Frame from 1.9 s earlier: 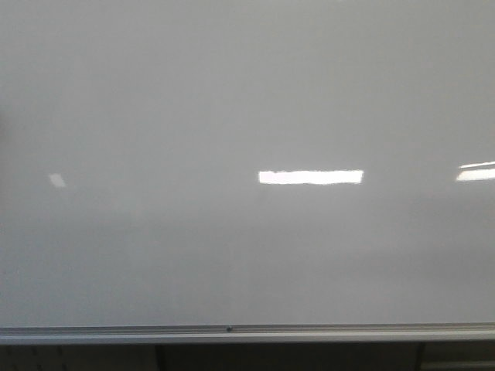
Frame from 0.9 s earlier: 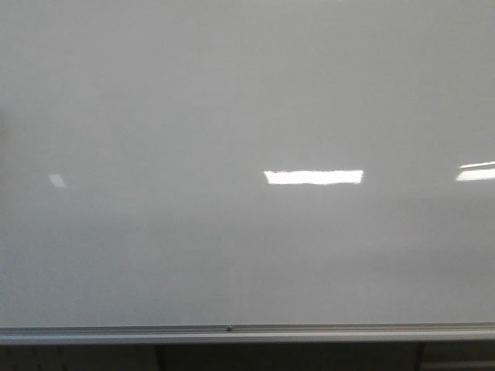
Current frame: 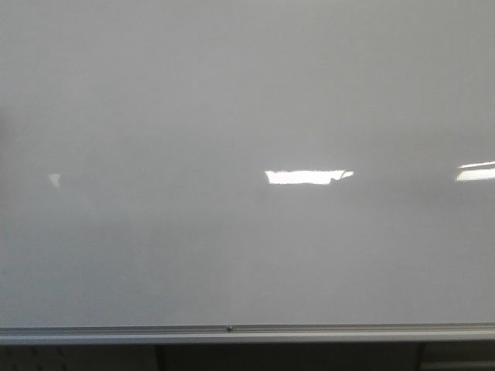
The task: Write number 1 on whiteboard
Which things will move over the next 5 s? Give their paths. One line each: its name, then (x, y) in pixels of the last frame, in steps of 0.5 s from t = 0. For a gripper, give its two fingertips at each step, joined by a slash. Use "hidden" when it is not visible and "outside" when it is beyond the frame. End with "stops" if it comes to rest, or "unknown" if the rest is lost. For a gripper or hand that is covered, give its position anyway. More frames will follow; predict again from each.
white marker with black tip and taped end: hidden hidden hidden hidden hidden hidden hidden hidden hidden (99, 108) (138, 136)
left gripper: outside outside outside outside outside outside outside outside outside (62, 176)/(71, 153) (77, 228)/(93, 199)

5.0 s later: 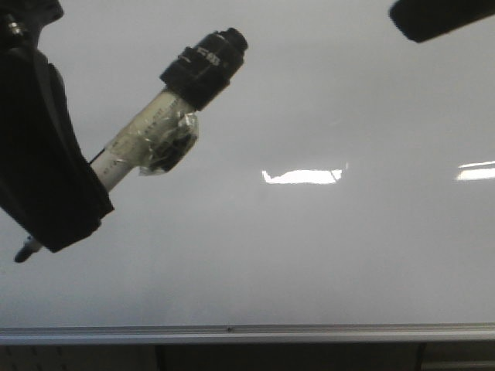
white marker with black tip and taped end: (139, 138) (152, 126) (164, 114) (174, 104) (218, 97) (334, 2) hidden hidden hidden (422, 2) (415, 15)
left gripper: (77, 230)/(94, 201) (93, 219)/(112, 188) (108, 208)/(129, 174) (120, 199)/(142, 164) (133, 178)/(158, 144) (2, 48)/(7, 36) outside outside outside outside outside
right gripper: (398, 15)/(418, 34) (334, 20)/(358, 45) (270, 24)/(299, 56) (220, 27)/(252, 65) (246, 32)/(275, 66) outside outside outside outside outside outside

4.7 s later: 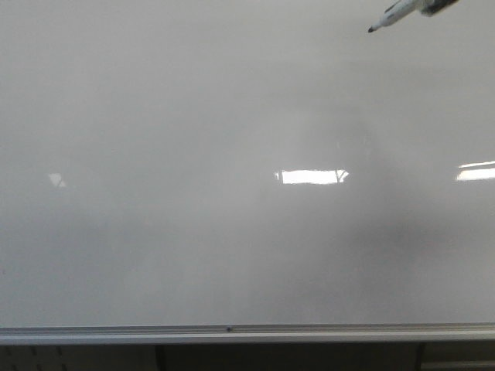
white marker with black tip and taped end: (422, 2) (409, 25) (397, 48) (388, 68) (400, 153) hidden hidden hidden hidden hidden hidden
right gripper: outside outside (402, 39)/(413, 48) (394, 53)/(406, 61) (403, 135)/(415, 144) outside outside outside outside outside outside

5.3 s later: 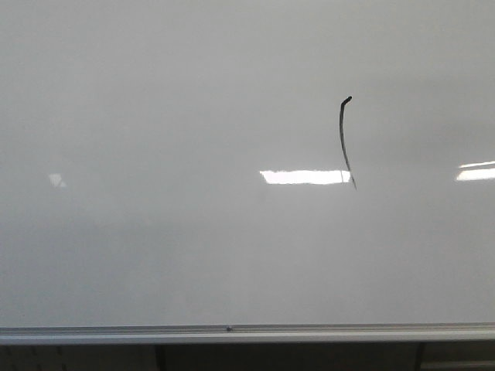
white marker with black tip and taped end: hidden hidden (489, 39) (369, 50) (299, 46) (277, 39) (272, 40) (237, 40) (88, 42) hidden hidden
left gripper: outside outside outside (110, 43)/(124, 17) (200, 93)/(218, 53) (278, 133)/(301, 82) (263, 118)/(286, 72) (251, 107)/(274, 63) outside outside outside

